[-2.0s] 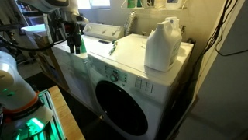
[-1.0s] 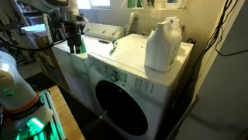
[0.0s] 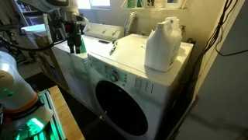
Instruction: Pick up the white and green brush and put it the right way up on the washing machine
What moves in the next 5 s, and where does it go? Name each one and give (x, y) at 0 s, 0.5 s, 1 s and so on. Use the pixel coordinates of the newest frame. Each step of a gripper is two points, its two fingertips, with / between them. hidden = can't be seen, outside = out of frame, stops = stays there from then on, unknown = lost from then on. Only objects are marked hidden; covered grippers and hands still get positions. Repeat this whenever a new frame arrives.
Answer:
gripper: (79, 54)/(73, 54) (87, 44)/(80, 44) (105, 38)/(95, 38) (109, 40)/(98, 39) (110, 42)/(99, 40) (113, 46)/(103, 42) (114, 51)/(104, 47) (115, 54)/(106, 50) (114, 53)/(108, 50) (113, 53)/(109, 51) (115, 51)/(112, 50)

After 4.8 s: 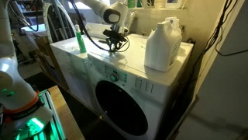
white and green brush: (113, 47) (116, 43) (121, 41) (127, 39) (129, 37) (129, 37) (129, 37) (128, 39) (128, 42) (127, 45) (127, 45)
gripper: (113, 52)/(110, 51) (118, 47)/(115, 46) (122, 43)/(118, 43) (128, 36)/(125, 38) (126, 31)/(124, 34) (125, 30)/(123, 33) (124, 31)/(123, 34) (124, 32)/(121, 37) (124, 30)/(119, 39) (124, 36)/(118, 44) (120, 32)/(112, 38)

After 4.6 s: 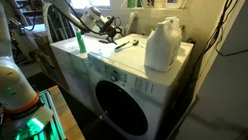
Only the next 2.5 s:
gripper: (124, 37)/(117, 44) (119, 30)/(111, 35) (120, 17)/(112, 22) (120, 14)/(112, 19) stops

